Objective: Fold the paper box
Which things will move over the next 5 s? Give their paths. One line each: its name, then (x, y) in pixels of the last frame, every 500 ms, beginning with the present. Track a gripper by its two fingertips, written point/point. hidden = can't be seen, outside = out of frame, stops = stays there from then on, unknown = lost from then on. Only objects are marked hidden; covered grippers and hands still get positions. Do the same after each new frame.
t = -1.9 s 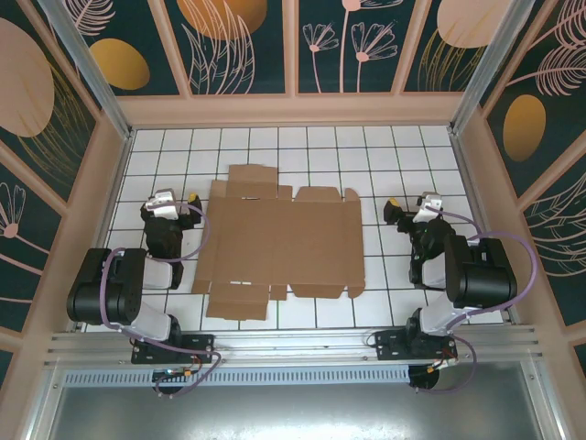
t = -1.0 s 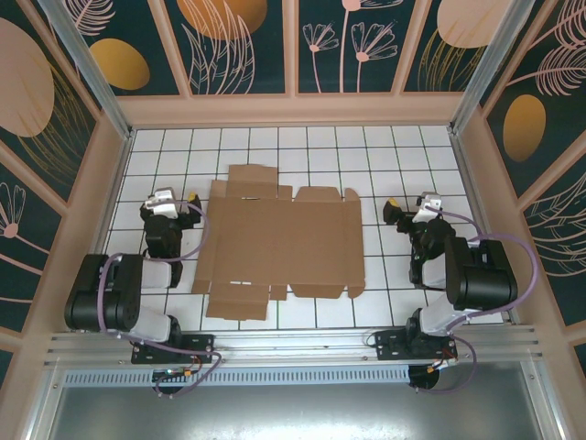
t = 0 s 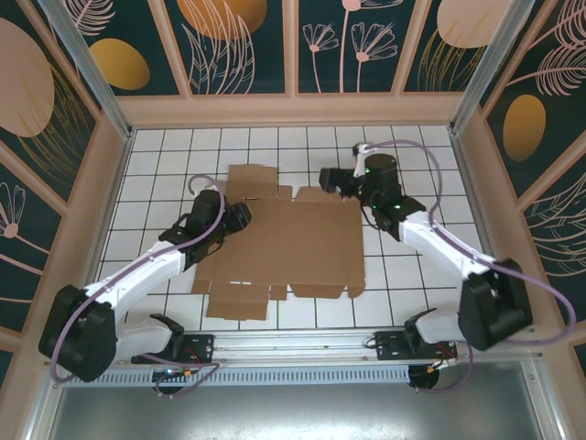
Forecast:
brown cardboard box: (277, 242) (279, 239) (282, 230) (284, 213) (283, 201) (280, 203) (280, 203) stops
robot's left gripper: (232, 215)/(245, 209) (257, 235)/(257, 235) (268, 217)/(268, 217) (277, 190)/(277, 190) (294, 192)/(294, 192) (283, 179)/(283, 179) (260, 209)/(260, 209) (259, 209)/(259, 208) (265, 200)/(265, 200) stops
robot's right gripper: (325, 170)/(352, 170) (319, 206)/(319, 206) (331, 201)/(331, 201) (331, 220)/(331, 220) (286, 236)/(287, 236) (324, 186)/(331, 187) (330, 211)/(338, 211) (324, 216)/(348, 220) (346, 192)/(367, 200) (334, 193)/(346, 200) (338, 202)/(342, 204)

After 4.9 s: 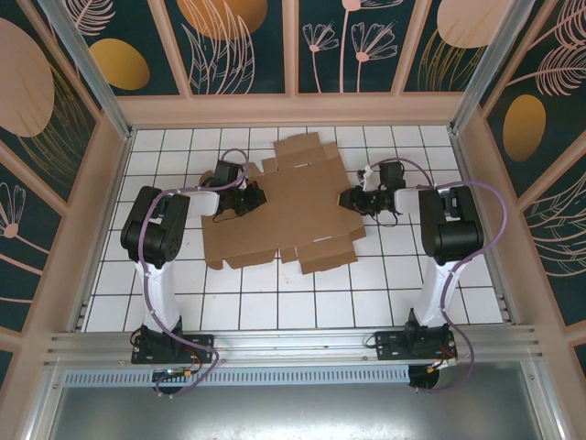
brown cardboard box: (285, 205) (283, 203) (270, 199) (265, 199) (267, 197) (269, 196) (263, 198) (263, 203) (266, 210) (266, 214) (265, 215)
robot's left gripper: (265, 201)/(265, 201) (265, 200)/(265, 200) (268, 200)/(268, 200) (268, 201)/(268, 201) (256, 206)/(256, 206) (255, 213)/(255, 213) (257, 214)/(257, 213) (257, 214)/(257, 214) (252, 197)/(260, 190) (252, 174)/(257, 165) (257, 163)/(261, 152)
robot's right gripper: (337, 202)/(341, 204) (337, 195)/(338, 195) (313, 180)/(314, 180) (283, 185)/(284, 185) (316, 178)/(317, 178) (311, 172)/(312, 171) (295, 170)/(295, 169) (279, 177)/(280, 174) (292, 178)/(298, 172) stops

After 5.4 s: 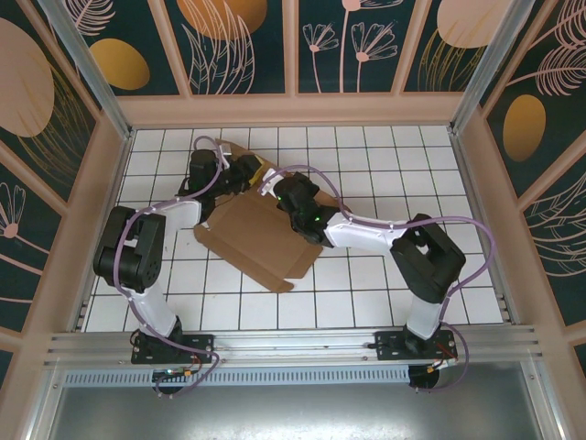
brown cardboard box: (265, 215) (266, 218) (267, 222) (267, 226) (267, 226) (264, 226) (260, 226) stops
robot's left gripper: (260, 170)/(262, 162) (249, 165)/(249, 165) (246, 167)/(246, 167) (242, 172)/(242, 172) (242, 173)/(242, 172) (235, 174)/(235, 173) (228, 174)/(228, 174) stops
robot's right gripper: (293, 181)/(296, 177) (282, 192)/(302, 175) (318, 163)/(332, 171) (311, 177)/(324, 189) (306, 180)/(309, 185) (330, 185)/(340, 192) (318, 220)/(332, 224) (312, 207)/(325, 212) (303, 204)/(310, 208) (293, 210)/(301, 213) (348, 177)/(358, 177)

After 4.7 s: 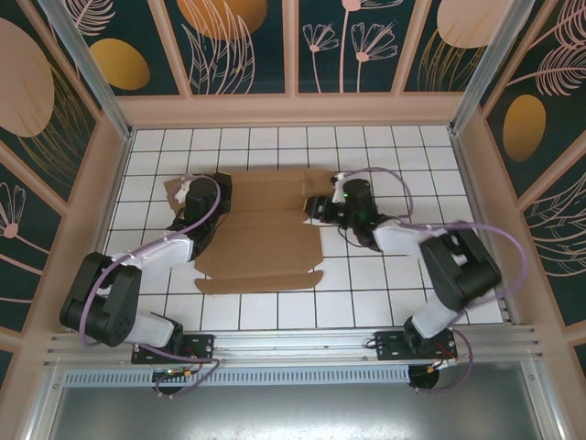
brown cardboard box: (255, 229) (258, 222) (261, 225) (258, 228) (255, 232) (254, 237) (255, 235) (257, 229) (257, 223) (259, 217) (274, 213)
robot's left gripper: (226, 176)/(226, 176) (232, 166)/(232, 166) (236, 170)/(236, 170) (238, 171)/(238, 171) (235, 174)/(235, 174) (235, 176)/(235, 176) (235, 175)/(235, 175) (236, 177)/(236, 177) (232, 176)/(232, 176) (230, 175)/(230, 175) (235, 186)/(239, 170)
robot's right gripper: (306, 204)/(314, 206) (373, 172)/(381, 172) (337, 193)/(343, 189) (313, 204)/(320, 196) (308, 205)/(321, 193) (305, 210)/(311, 203) (302, 212)/(313, 200) (302, 204)/(314, 196) (310, 187)/(313, 186) (308, 180)/(310, 180) (333, 180)/(335, 180)

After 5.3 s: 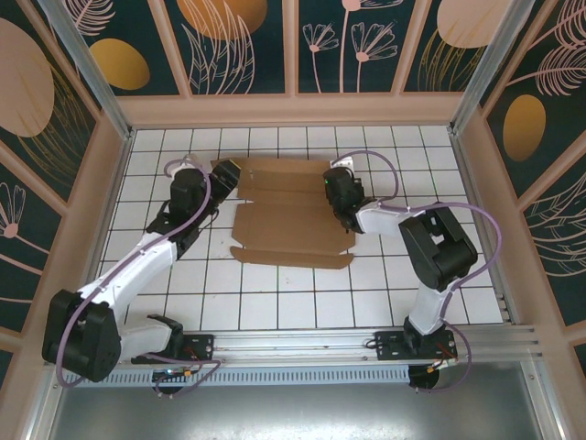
robot's left gripper: (223, 179)/(234, 166) (235, 165)/(246, 158) (239, 176)/(250, 170) (248, 176)/(250, 173) (230, 176)/(233, 175) (244, 205)/(248, 203) (233, 204)/(245, 199) (239, 202)/(250, 197) (246, 195)/(254, 191) (258, 201)/(267, 197) (197, 173)/(211, 167)

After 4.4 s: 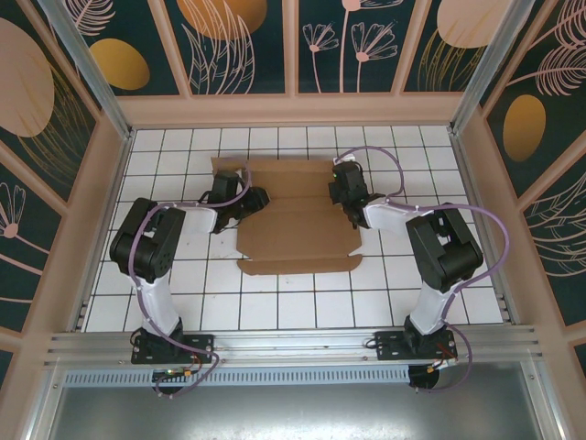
robot's left gripper: (259, 202)/(267, 198) (217, 173)/(228, 168) (184, 181)/(197, 176) (211, 188)/(222, 187) (227, 190)/(240, 191) (230, 185)/(245, 190) (242, 187)/(254, 193) (236, 189)/(253, 194) (236, 187)/(252, 191) (235, 183)/(242, 184) (238, 179)/(240, 179)

